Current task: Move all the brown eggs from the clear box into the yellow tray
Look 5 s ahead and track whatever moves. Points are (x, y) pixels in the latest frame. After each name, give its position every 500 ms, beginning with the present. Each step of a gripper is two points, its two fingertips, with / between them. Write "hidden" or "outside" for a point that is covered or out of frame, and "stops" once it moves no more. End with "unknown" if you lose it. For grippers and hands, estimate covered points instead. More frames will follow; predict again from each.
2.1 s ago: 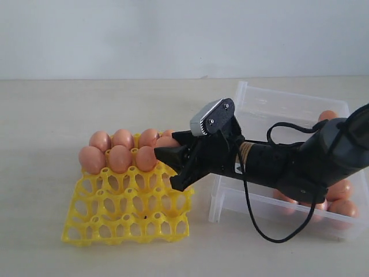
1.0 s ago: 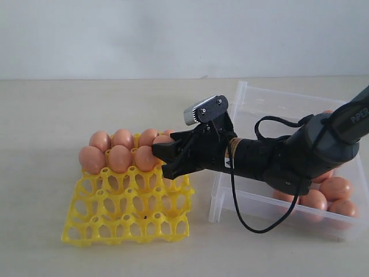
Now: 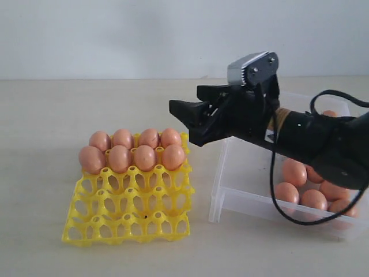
robot's right gripper: (175, 105)/(199, 92) (225, 116)/(254, 86) (258, 95)/(295, 74) (257, 128)/(289, 116) (259, 52)/(290, 41) (262, 119)/(263, 119) (240, 95)/(240, 95) (260, 151)/(279, 147) (277, 151)/(297, 148) (276, 111)/(294, 106) (256, 114)/(266, 109)

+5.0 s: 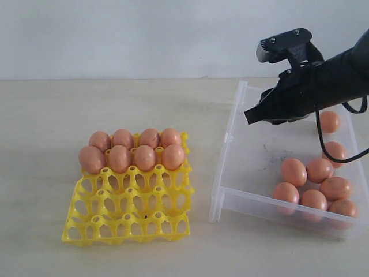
brown egg: (294, 173) (294, 173) (294, 173) (294, 173) (294, 173) (294, 173) (294, 173) (292, 173) (289, 167) (291, 152) (292, 130)
robot's right gripper: (256, 114)/(266, 109) (289, 148)/(299, 147) (285, 150)/(296, 148) (273, 161)/(293, 157) (267, 65)/(277, 60) (278, 92)/(288, 88) (286, 165)/(312, 165) (278, 168)/(302, 169) (277, 165)/(296, 165) (279, 145)/(298, 141) (278, 130)/(297, 124)

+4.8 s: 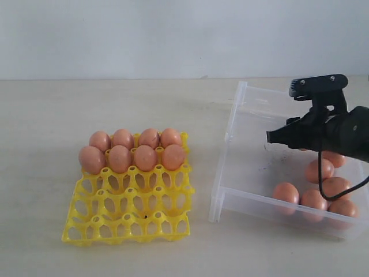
brown egg: (301, 138) (273, 113) (223, 106) (126, 117) (82, 158) (86, 172) (81, 176) (84, 179) hidden hidden (86, 185)
robot's right gripper: (289, 131)/(309, 128) (257, 111)/(276, 104) (216, 108)/(233, 100) (99, 119)/(118, 107) (58, 159)/(80, 150) (75, 170)/(97, 166) (70, 173)/(93, 169) (72, 176)/(94, 172) (67, 163)/(99, 157) (82, 151)/(82, 151) (134, 151)/(134, 151)

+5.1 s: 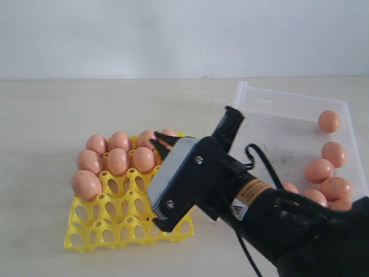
brown egg: (336, 189) hidden hidden (336, 189) (336, 189) (336, 189) (336, 189) (336, 189) (336, 189) (328, 190) (328, 188)
robot's right gripper: (153, 140)/(153, 140) (264, 120)/(264, 120) (298, 123)/(299, 123) (276, 111)/(276, 111) (274, 92)/(274, 92) (315, 166)/(332, 165) (309, 157)/(326, 162) (296, 143)/(331, 147) (308, 154)/(351, 171) (299, 158)/(338, 179) (306, 150)/(345, 167)

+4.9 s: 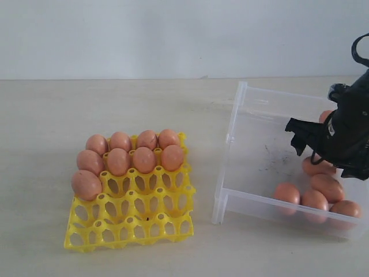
brown egg: (287, 199) (287, 199) (287, 199) (287, 199) (287, 199) (287, 199) (287, 199) (287, 199) (287, 199) (287, 203) (291, 206)
brown egg: (315, 206) (315, 206) (315, 206) (315, 206) (315, 206) (315, 206) (315, 206) (315, 206) (315, 207) (315, 212) (321, 213)
brown egg: (345, 215) (345, 215) (345, 215) (345, 215) (345, 215) (345, 215) (345, 215) (345, 215) (346, 215) (351, 220) (354, 223)
clear plastic box: (293, 163) (293, 163) (293, 163) (293, 163) (293, 163) (293, 163) (293, 163) (293, 163) (293, 163) (296, 167) (298, 169)
robot's right gripper: (307, 153)/(345, 171) (301, 151)/(342, 155) (328, 178)/(365, 160) (356, 186)/(362, 161) (338, 189)/(340, 164) (349, 188)/(354, 151) (340, 189)/(347, 153) (344, 192)/(350, 156) (339, 194)/(345, 163) (338, 203)/(342, 172) (340, 205)/(344, 183)

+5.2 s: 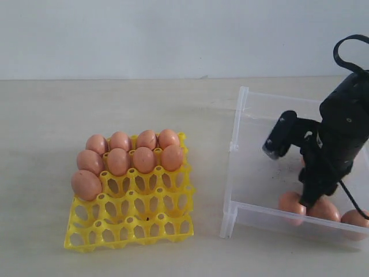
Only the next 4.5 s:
brown egg: hidden (258, 134) (216, 145) (160, 161) (103, 176) (120, 171) (117, 175) (111, 175) (114, 179) hidden
robot's right gripper: (318, 191)/(326, 171) (256, 151)/(273, 139) (285, 110)/(307, 111) (156, 131)/(174, 125) (93, 178)/(115, 170) (111, 171)/(133, 167) (108, 178)/(131, 174) (102, 178)/(125, 174) (106, 182)/(129, 178) (101, 180)/(132, 174)

